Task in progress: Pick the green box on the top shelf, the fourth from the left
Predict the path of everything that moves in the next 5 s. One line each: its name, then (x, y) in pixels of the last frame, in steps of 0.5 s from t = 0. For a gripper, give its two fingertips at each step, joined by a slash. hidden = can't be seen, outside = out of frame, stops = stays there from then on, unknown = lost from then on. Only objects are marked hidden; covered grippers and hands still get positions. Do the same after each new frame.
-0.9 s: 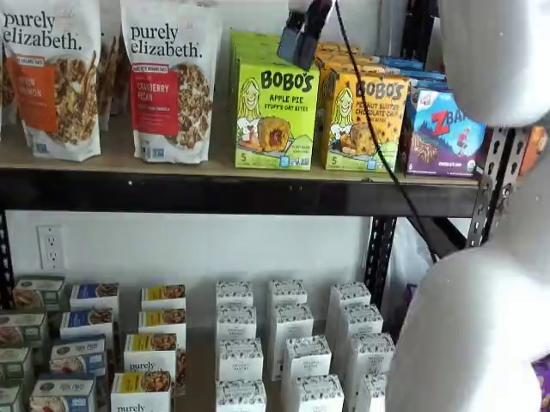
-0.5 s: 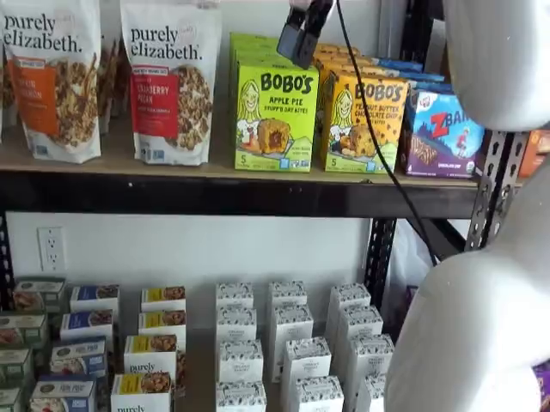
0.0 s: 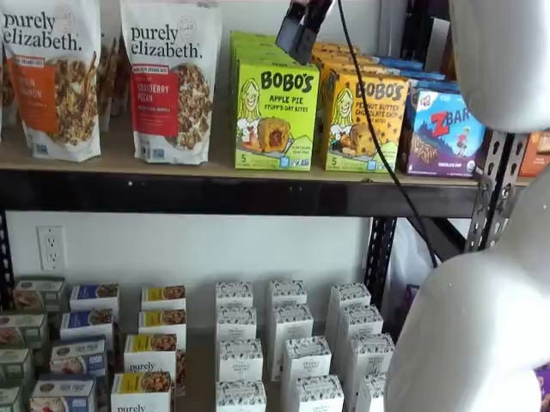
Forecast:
black two-finger gripper: (297, 61)/(283, 48) (293, 60)/(280, 44) (288, 59)/(277, 40) (285, 65)/(275, 44) (283, 71)/(274, 50) (282, 78)/(274, 56) (282, 85)/(275, 61) (284, 91)/(278, 64) (284, 95)/(278, 66) (282, 100)/(278, 69) (279, 101)/(277, 74)

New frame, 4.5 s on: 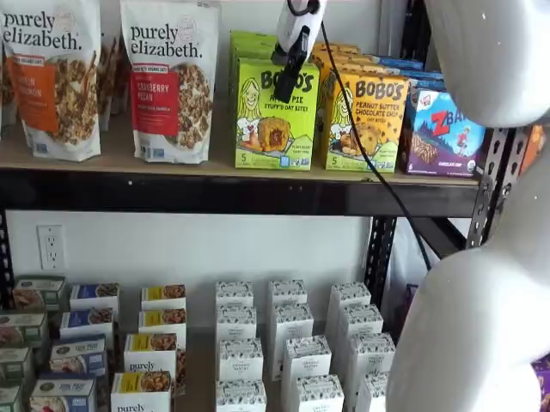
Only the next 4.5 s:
green Bobo's apple pie box: (276, 114) (276, 115) (275, 115) (273, 114) (277, 116) (282, 113) (292, 112) (302, 111) (316, 121) (327, 130)
black two-finger gripper: (282, 100)/(278, 69) (279, 101)/(277, 74) (277, 103)/(275, 80) (274, 101)/(273, 82) (277, 102)/(276, 82) (282, 100)/(280, 81) (293, 96)/(290, 77) (304, 92)/(299, 73) (319, 101)/(313, 82) (332, 108)/(325, 88)

